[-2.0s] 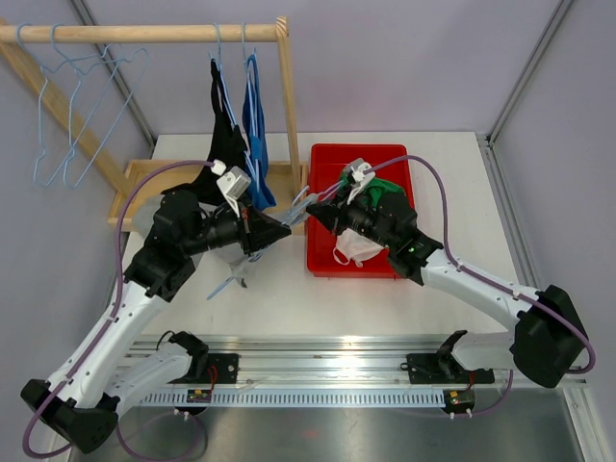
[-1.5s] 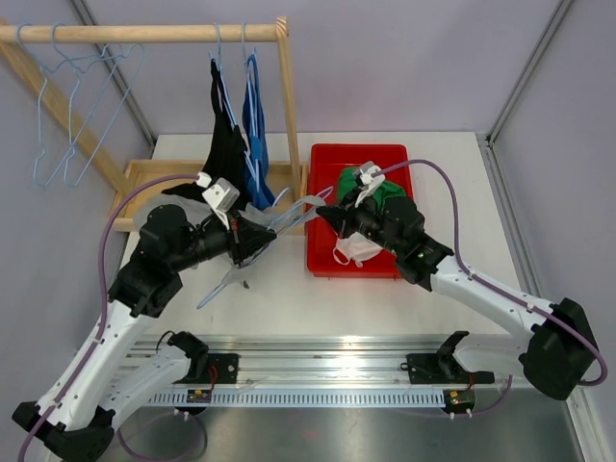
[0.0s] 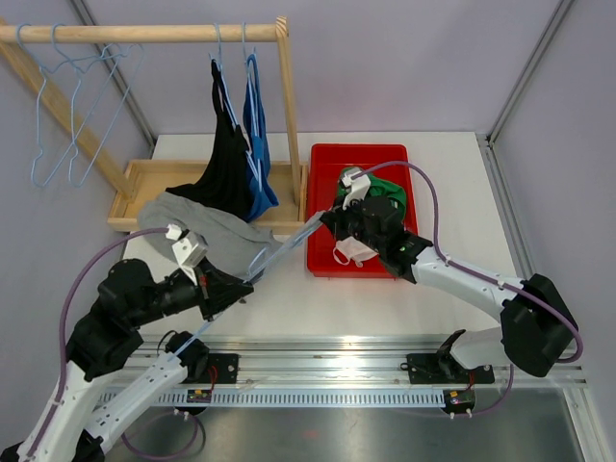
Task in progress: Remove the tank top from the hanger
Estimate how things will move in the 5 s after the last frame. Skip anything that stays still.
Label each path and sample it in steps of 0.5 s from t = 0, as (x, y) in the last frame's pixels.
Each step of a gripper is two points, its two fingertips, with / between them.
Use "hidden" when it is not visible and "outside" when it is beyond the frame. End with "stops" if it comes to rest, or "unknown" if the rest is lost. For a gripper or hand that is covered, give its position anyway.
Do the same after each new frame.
grey tank top: (212, 236) (212, 241) (214, 250) (215, 263) (216, 276) (220, 278) stops
light blue wire hanger: (246, 281) (259, 252) (274, 219) (283, 194) (291, 170) (276, 156) (227, 156) (175, 161) (166, 177) (183, 168) (158, 127)
robot's left gripper: (253, 286)/(254, 286) (263, 262)/(263, 262) (274, 226)/(274, 227) (316, 214)/(316, 214) (304, 184)/(304, 184) (286, 180)/(286, 180) (208, 154)/(209, 154) (183, 162)/(184, 163) (179, 174)/(180, 174) (188, 156)/(188, 157) (162, 110)/(163, 110)
robot's right gripper: (322, 215)/(322, 215) (318, 219)/(318, 219) (283, 268)/(283, 268) (269, 290)/(269, 290) (271, 307)/(271, 307) (277, 301)/(277, 301) (261, 280)/(261, 280) (243, 311)/(265, 283) (243, 309)/(265, 282) (251, 311)/(273, 284) (262, 309)/(285, 281)

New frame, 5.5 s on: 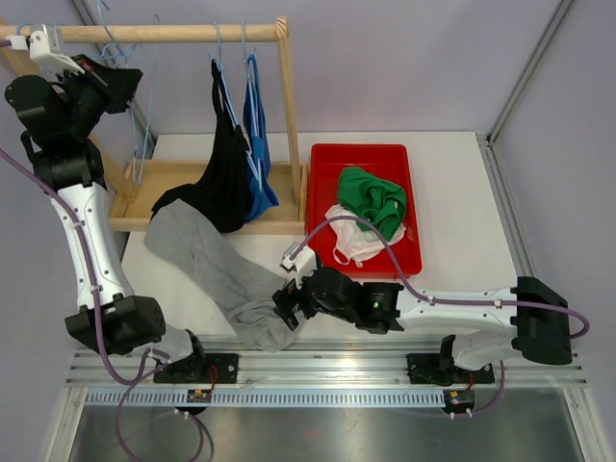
grey tank top: (221, 274) (221, 274) (221, 274) (221, 274) (221, 274) (221, 274) (221, 274) (222, 274) (225, 275) (245, 282) (297, 281)
light blue wire hanger: (135, 89) (126, 97) (123, 100) (124, 103) (125, 104) (116, 105) (108, 106) (97, 105) stops
robot's left gripper: (136, 70)/(137, 70) (126, 81)/(126, 81) (125, 86)/(126, 86) (124, 87)/(125, 86) (105, 103)/(140, 92) (177, 163)/(216, 178) (180, 187)/(220, 193) (176, 190)/(216, 194) stops
robot's right gripper: (275, 308)/(298, 282) (277, 309)/(301, 283) (278, 309)/(302, 284) (279, 310)/(303, 285) (280, 308)/(304, 283) (278, 307)/(303, 283) (261, 312)/(285, 288) (241, 316)/(263, 293) (254, 306)/(254, 306) (293, 307)/(293, 307) (345, 265)/(345, 265)

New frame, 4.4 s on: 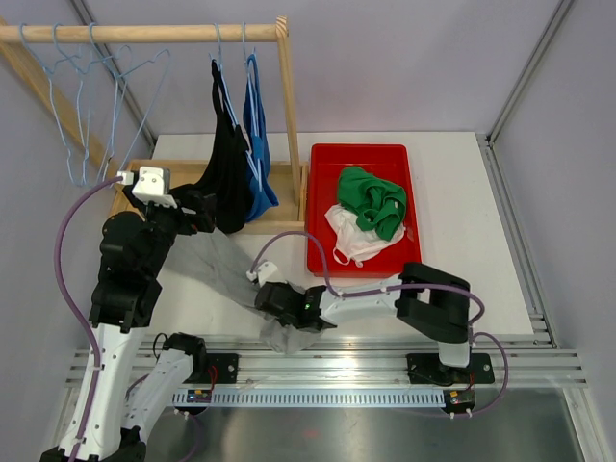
grey tank top: (239, 282) (292, 283) (332, 260) (345, 219) (354, 187) (348, 200) stops
robot's left gripper: (174, 191)/(214, 195) (174, 191)/(214, 195) (175, 191)/(215, 194) (175, 191)/(215, 194) (176, 191)/(216, 194) (176, 191)/(216, 194) (177, 191)/(217, 194) (192, 189)/(229, 196) (213, 161)/(249, 176) (229, 120)/(269, 136) (208, 83)/(254, 86)
robot's right gripper: (282, 307)/(282, 307) (339, 274)/(339, 274) (373, 210)/(373, 210) (386, 141)/(386, 141) (372, 133)/(372, 133) (362, 184)/(362, 184) (347, 183)/(378, 178) (354, 201)/(387, 196) (348, 222)/(380, 215) stops

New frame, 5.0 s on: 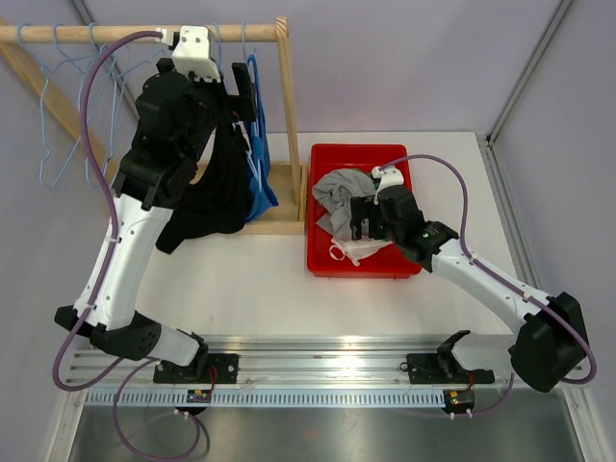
black tank top: (213, 182) (213, 182) (209, 180) (205, 177) (200, 174) (199, 183) (205, 210) (205, 232) (212, 239) (221, 241) (230, 234)
light blue wire hanger: (231, 111) (231, 111) (219, 109) (215, 104) (207, 99) (196, 124) (198, 193) (215, 247) (232, 259) (251, 260) (271, 241)
robot's left gripper: (206, 82)/(252, 84) (191, 82)/(234, 77) (211, 90)/(222, 89) (214, 94)/(214, 94) (207, 75)/(207, 75) (195, 104)/(196, 104) (197, 181)/(197, 181) (216, 235)/(216, 235) (235, 260)/(235, 260) (257, 262)/(258, 262) (277, 237)/(278, 238)
robot's right gripper: (352, 224)/(384, 218) (352, 224)/(384, 218) (352, 224)/(384, 218) (352, 225)/(384, 219) (351, 227)/(383, 221) (351, 227)/(382, 221) (351, 227)/(382, 221) (350, 227)/(382, 221) (350, 228)/(381, 222) (349, 227)/(380, 221) (347, 214)/(377, 206)

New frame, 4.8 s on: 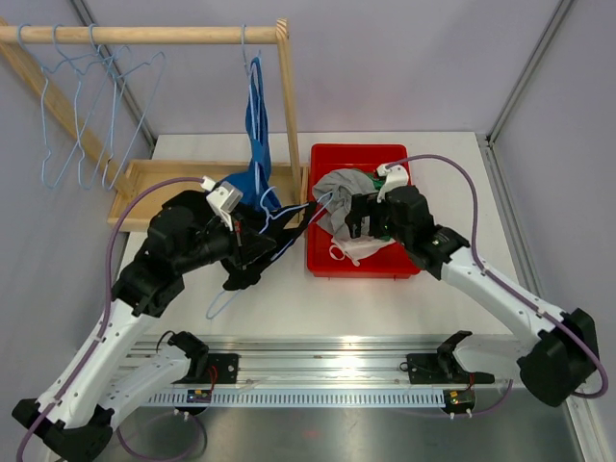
black tank top: (229, 235) (231, 232) (231, 232) (231, 232) (230, 233) (229, 234) (229, 235) (229, 236) (229, 239) (228, 245) (222, 251)
light blue wire hanger: (269, 243) (273, 238) (274, 238) (275, 238) (268, 244) (253, 255) (243, 266) (246, 257) (258, 231) (267, 204) (270, 178)
robot's left gripper: (275, 241)/(276, 242) (278, 235)/(279, 235) (280, 237)/(280, 237) (281, 239)/(281, 239) (275, 239)/(275, 239) (258, 250)/(258, 251) (255, 264)/(255, 264) (256, 266)/(257, 267) (260, 243)/(260, 243) (269, 214)/(269, 215) (266, 190)/(266, 191)
robot's right gripper: (347, 218)/(378, 212) (323, 216)/(345, 206) (304, 225)/(321, 215) (308, 215)/(309, 215) (314, 213)/(314, 213) (323, 205)/(323, 205) (319, 202)/(319, 202) (320, 201)/(320, 201) (325, 219)/(325, 219) (300, 246)/(300, 246) (279, 275)/(279, 275)

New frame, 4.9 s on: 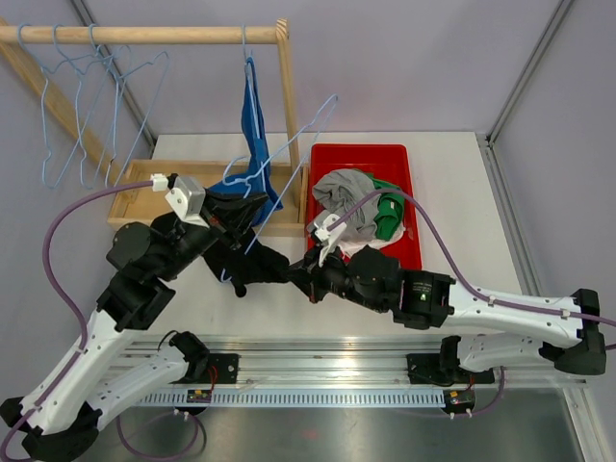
black tank top: (222, 250) (218, 254) (223, 259) (229, 264) stops
light blue wire hanger: (269, 181) (278, 155) (232, 143) (186, 130) (171, 147) (182, 185) (193, 191) (179, 143) (162, 104) (155, 95) (161, 101)
robot's left gripper: (267, 193)/(267, 194) (274, 168)/(274, 168) (281, 162)/(282, 163) (210, 140)/(210, 140) (175, 150)/(176, 150) (171, 181)/(172, 181) (207, 188)/(208, 188) (173, 120)/(174, 120) (171, 95)/(172, 95) (160, 87)/(160, 87) (163, 92)/(163, 92)
robot's right gripper: (282, 270)/(282, 270) (265, 289)/(265, 289) (267, 287)/(267, 287) (262, 285)/(262, 285) (252, 295)/(279, 269) (255, 294)/(282, 269) (264, 295)/(292, 270) (274, 291)/(302, 267) (286, 291)/(314, 267) stops

